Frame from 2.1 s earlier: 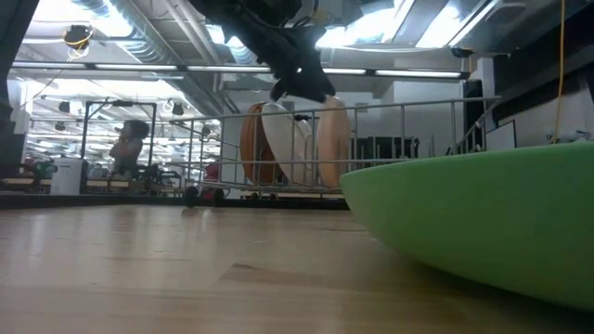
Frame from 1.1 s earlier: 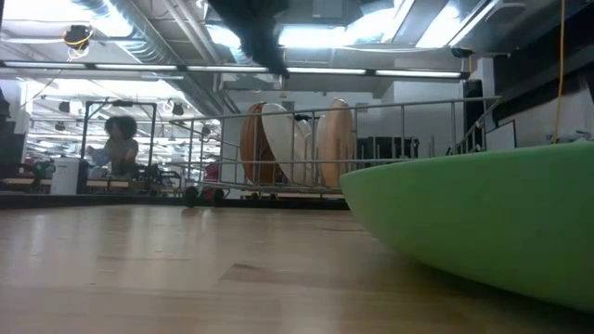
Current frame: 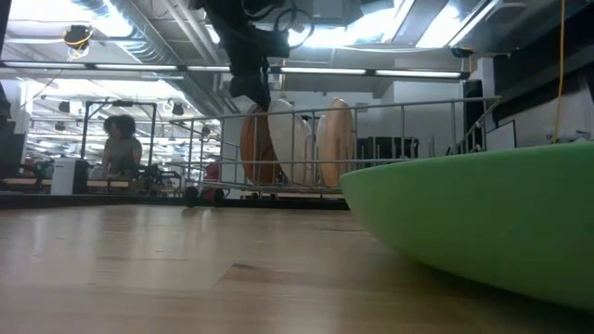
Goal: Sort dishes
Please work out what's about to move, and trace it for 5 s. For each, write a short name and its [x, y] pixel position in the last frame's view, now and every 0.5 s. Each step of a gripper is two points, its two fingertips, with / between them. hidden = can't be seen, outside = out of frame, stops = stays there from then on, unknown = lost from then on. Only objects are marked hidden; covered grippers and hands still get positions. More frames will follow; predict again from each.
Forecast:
wire dish rack: [334, 153] [342, 153] [350, 152] stops
white plate: [290, 143] [297, 141] [305, 140] stops
peach plate: [334, 144] [340, 143] [346, 142] stops
robot's left gripper: [269, 102]/[269, 109] [284, 97]/[285, 102] [298, 88]/[299, 94] [300, 82]/[301, 89] [308, 55]/[312, 62] [349, 21]/[353, 22] outside [372, 82]/[347, 72] [413, 134]/[391, 137] [427, 120]/[407, 123] [426, 121]/[405, 125]

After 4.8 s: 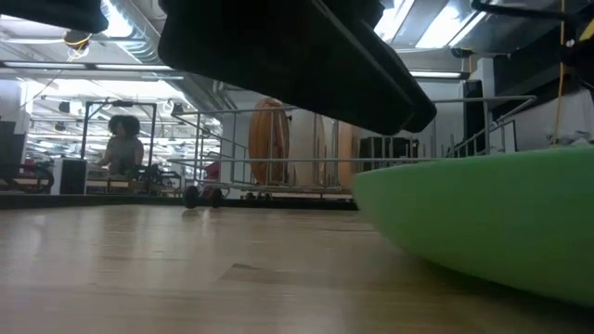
green plate: [529, 221] [520, 222] [486, 209] [444, 196] [397, 196] [385, 179] [379, 171] [377, 170] [374, 169] [370, 168] [367, 167]
cream plate: hidden hidden hidden [445, 139] [408, 139] hidden hidden hidden [356, 106] [340, 81] [325, 56]
robot's left gripper: [426, 122]/[406, 124] [427, 123]/[406, 129] [424, 129]/[406, 137] [425, 133]/[410, 144] [425, 136]/[414, 146] outside [260, 84]/[223, 94] [253, 138]/[213, 163] [284, 128]/[244, 157] [271, 114]/[259, 123] [257, 90]/[248, 96]

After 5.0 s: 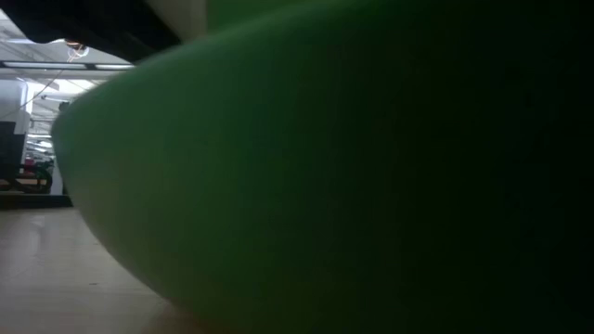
green plate: [367, 167] [367, 167] [367, 167] [376, 181] [379, 183] [382, 185] stops
cream plate: [325, 56] [325, 56] [329, 51] [348, 32] [371, 29] [394, 26] [418, 23] [407, 42] [390, 72] [386, 79] [384, 85]
robot's left gripper: [257, 90]/[248, 96] [251, 95]/[249, 97] [231, 90]/[229, 91] [246, 61]/[245, 62] outside outside outside outside [389, 14]/[390, 14] [386, 21]/[386, 21] [388, 12]/[388, 12]
robot's right gripper: outside outside [576, 70]/[585, 108] [524, 16]/[530, 55] outside outside outside outside outside stops

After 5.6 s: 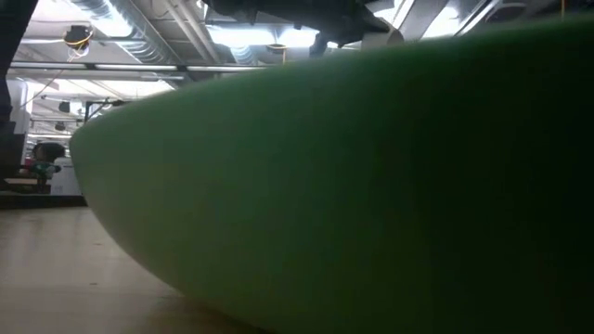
robot's left gripper: [385, 32]/[385, 31] [376, 45]/[377, 44] [372, 66]/[373, 64] [368, 69]/[375, 62] [369, 63]/[378, 54] [356, 65]/[364, 59] [357, 35]/[364, 28] [344, 60]/[352, 58] [326, 78]/[334, 79] [347, 66]/[355, 63] [358, 49]/[366, 46]

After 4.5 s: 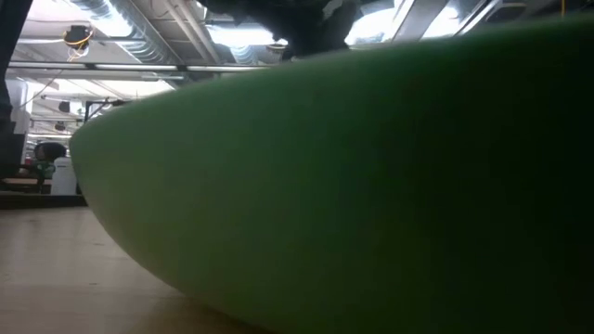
robot's left gripper: [347, 66]/[355, 63] [358, 49]/[366, 46] [324, 77]/[331, 78] [342, 85]/[350, 85] [359, 75]/[367, 74] [382, 71]/[391, 70] [385, 68]/[394, 67] [385, 67]/[393, 68] stops
robot's right gripper: outside outside outside outside outside outside outside [423, 51]/[435, 61] [417, 78]/[430, 86] [415, 74]/[428, 83] [402, 57]/[413, 69]

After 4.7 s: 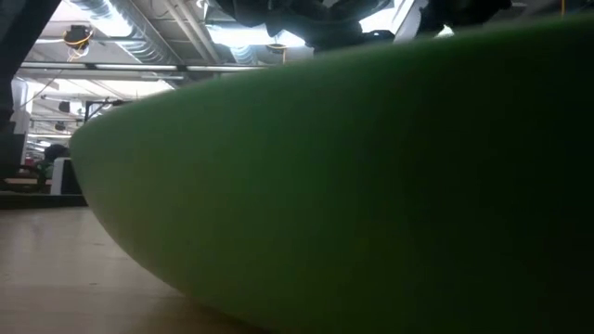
green plate: [385, 187] [385, 187] [385, 187] [385, 187] [385, 187] [385, 187] [407, 196] [442, 191] [444, 146] [456, 98] [507, 41]
robot's left gripper: [381, 67]/[389, 69] [377, 65]/[384, 68] [354, 71]/[361, 76] [344, 40]/[350, 48] outside [181, 14]/outside [168, 196]/[105, 221] [188, 128]/[130, 150] [288, 225]/[250, 256] [374, 120]/[373, 121] outside
robot's right gripper: [405, 59]/[416, 71] [408, 64]/[420, 76] [421, 76]/[433, 85] [425, 77]/[437, 83] [436, 43]/[442, 53] [462, 3]/[461, 25] outside outside outside outside outside

